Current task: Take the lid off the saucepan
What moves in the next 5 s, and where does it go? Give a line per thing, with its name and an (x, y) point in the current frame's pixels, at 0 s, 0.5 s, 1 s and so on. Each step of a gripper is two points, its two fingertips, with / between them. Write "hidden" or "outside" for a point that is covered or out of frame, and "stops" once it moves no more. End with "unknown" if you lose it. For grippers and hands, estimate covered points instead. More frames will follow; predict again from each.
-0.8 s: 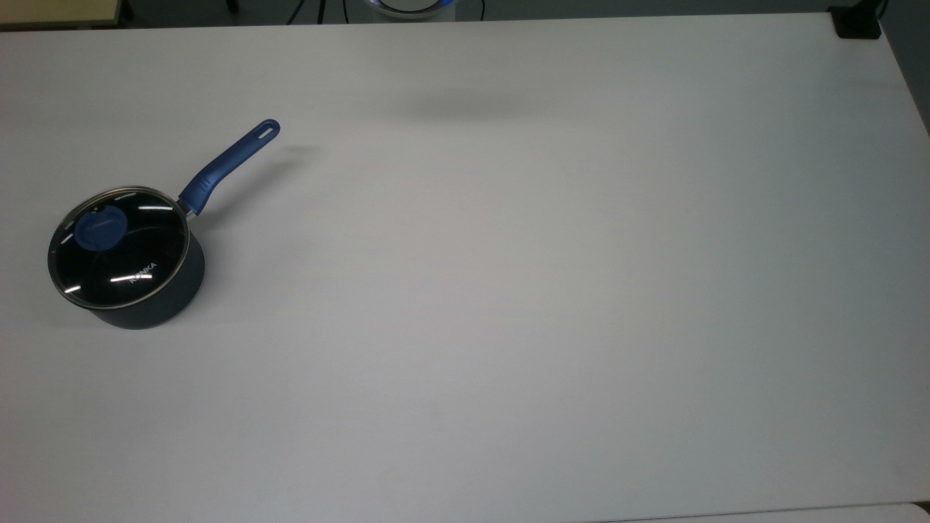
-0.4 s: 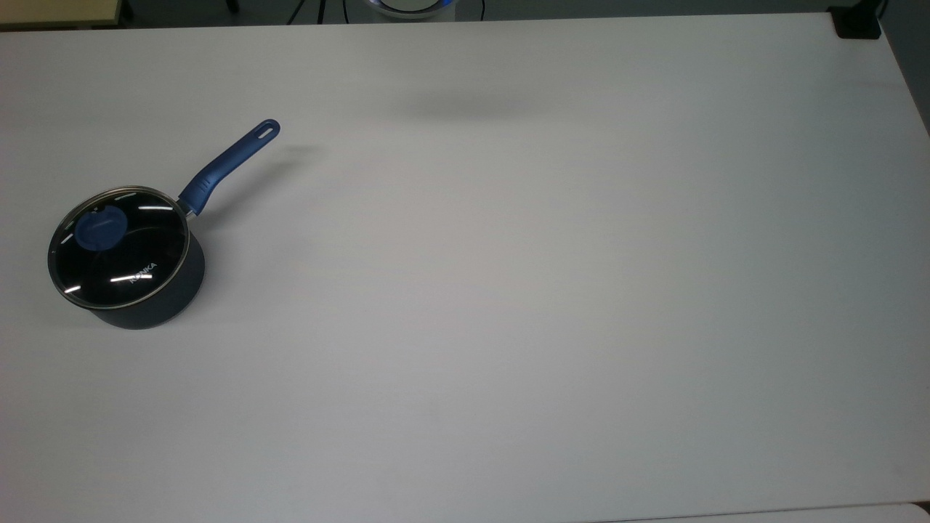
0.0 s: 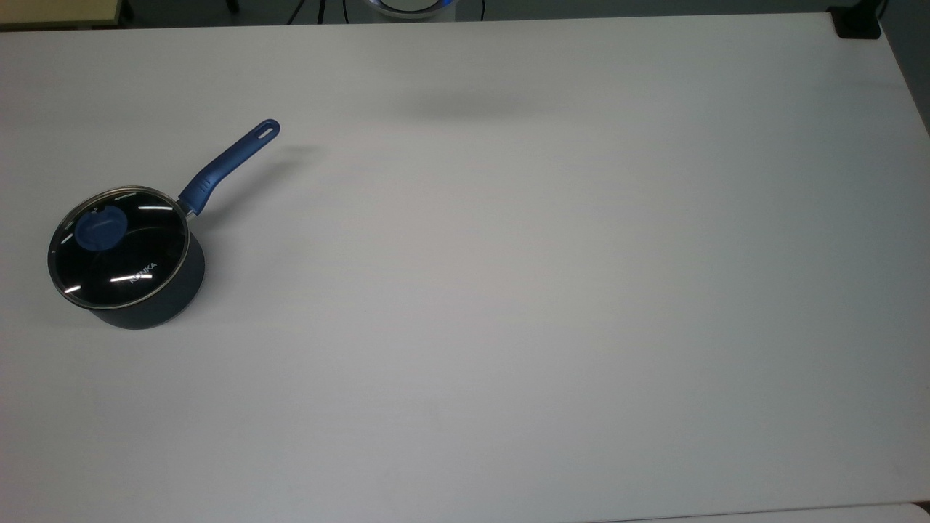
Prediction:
gripper: outside outside outside (145, 88)/(220, 105) (93, 164)/(129, 209) (84, 198)/(98, 249) (85, 209)/(100, 254) (87, 217)/(103, 264) (80, 215)/(96, 266) (84, 219)/(100, 268) (82, 230)/(95, 264)

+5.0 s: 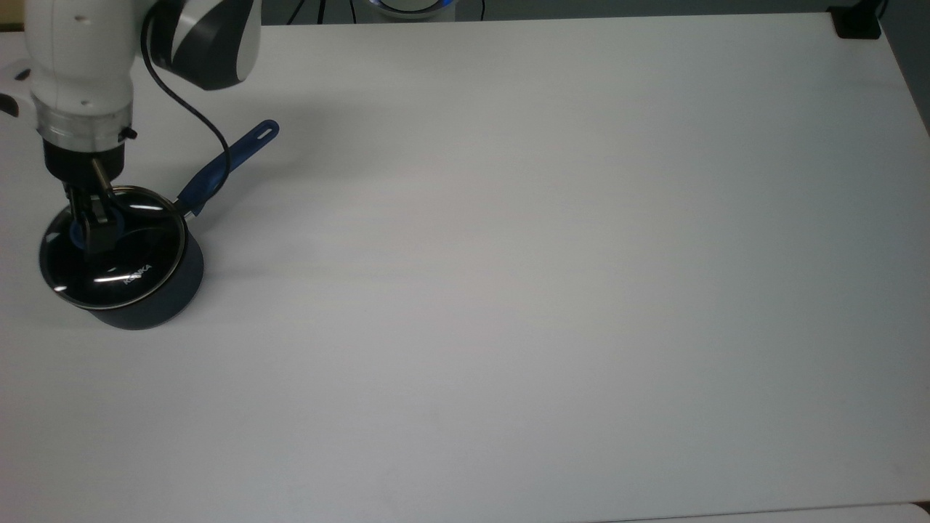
glass lid with blue knob: (110, 244) (106, 242) (103, 242) (102, 243) (100, 244) (134, 232) (279, 194) (374, 178) (389, 189) (386, 196) (384, 196)
gripper: (82, 230)/(95, 264) (127, 192)/(152, 222) (101, 176)/(135, 223) (90, 206)/(122, 253) (87, 228)/(108, 260) (76, 222)/(98, 252) (270, 174)/(312, 192) (362, 166)/(402, 169) (374, 186)/(409, 183) (353, 187)/(409, 186) (326, 142)/(396, 150)

